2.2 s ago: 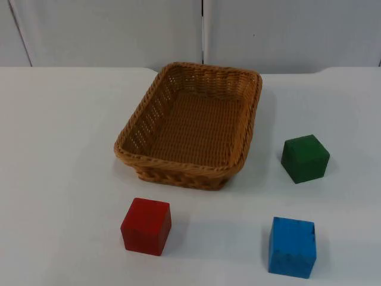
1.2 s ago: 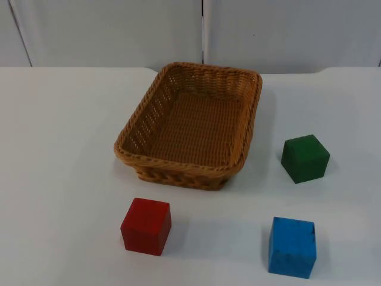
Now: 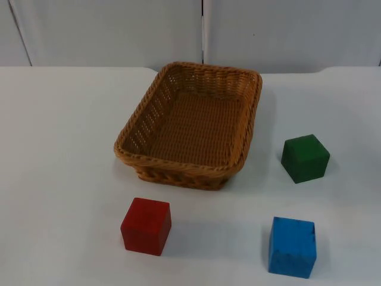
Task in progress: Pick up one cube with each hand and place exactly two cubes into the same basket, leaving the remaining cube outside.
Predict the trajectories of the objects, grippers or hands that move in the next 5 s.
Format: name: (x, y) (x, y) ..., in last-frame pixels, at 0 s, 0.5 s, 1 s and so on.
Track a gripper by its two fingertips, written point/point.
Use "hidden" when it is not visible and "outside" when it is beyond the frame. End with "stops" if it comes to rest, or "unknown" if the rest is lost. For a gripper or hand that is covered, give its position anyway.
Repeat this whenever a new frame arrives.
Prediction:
red cube: (146, 226) (146, 226) (146, 226) (146, 226) (146, 226) (146, 226) (146, 226) (146, 226) (144, 225) (140, 217) (138, 188)
green cube: (305, 159) (305, 159) (305, 159) (305, 159) (305, 159) (305, 159) (305, 159) (305, 159) (312, 156) (323, 124) (342, 77)
robot's left gripper: outside outside outside/(40, 154) (60, 168)/(119, 178) (103, 186)/(160, 203) (113, 200)/(168, 215) (118, 211)/(171, 226) (119, 223)/(170, 238) (120, 223)/(170, 238) (129, 230)/(157, 238) (130, 196)/(160, 202)
robot's right gripper: outside outside (364, 66)/outside (337, 93)/outside (322, 114)/(372, 106) (299, 131)/(345, 121) (288, 144)/(332, 135) (284, 153)/(327, 144) (290, 161)/(320, 155) (295, 140)/(318, 135) (317, 81)/(343, 75)

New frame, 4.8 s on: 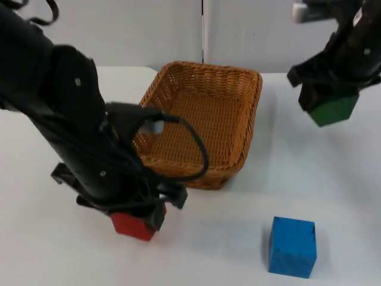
red cube: (138, 211) (133, 159) (124, 134) (123, 134) (128, 119) (145, 84) (164, 95) (170, 107) (175, 119) (180, 129) (180, 133)
green cube: (331, 100) (354, 50) (365, 27) (365, 27) (364, 28) (353, 32) (323, 44) (294, 57) (265, 71) (239, 82) (228, 86)
robot's left gripper: (128, 220)/(158, 226) (122, 165)/(154, 169) (113, 145)/(147, 149) (112, 146)/(145, 151) (118, 130)/(151, 135) (134, 86)/(167, 91) (160, 99)/(189, 107) (179, 108)/(204, 118) (185, 126)/(208, 137) (171, 131)/(193, 141) (170, 139)/(193, 150)
robot's right gripper: (307, 108)/(331, 102) (334, 40)/(362, 34) (340, 27)/(369, 22) (340, 28)/(369, 22) (340, 28)/(369, 21) (326, 36)/(354, 30) (292, 52)/(316, 48) (244, 54)/(265, 49) (225, 68)/(246, 64) (222, 83)/(242, 79) (221, 86)/(240, 81)

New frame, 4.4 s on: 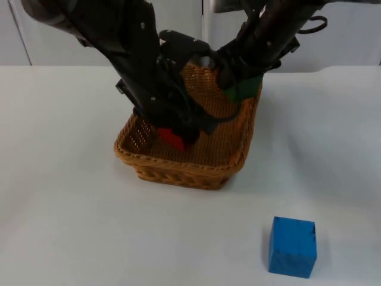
red cube: (180, 129) (180, 133) (181, 136) (181, 139) stops
green cube: (241, 81) (230, 85) (219, 90) (210, 93) stops
robot's left gripper: (176, 128)/(197, 138) (171, 140)/(192, 150) (168, 137)/(197, 151) (168, 118)/(199, 131) (163, 67)/(197, 80) (152, 19)/(190, 31) outside outside outside outside outside
robot's right gripper: (223, 83)/(243, 78) (221, 85)/(241, 80) (216, 89)/(245, 83) (214, 65)/(243, 59) (215, 19)/(247, 15) outside outside outside outside outside outside

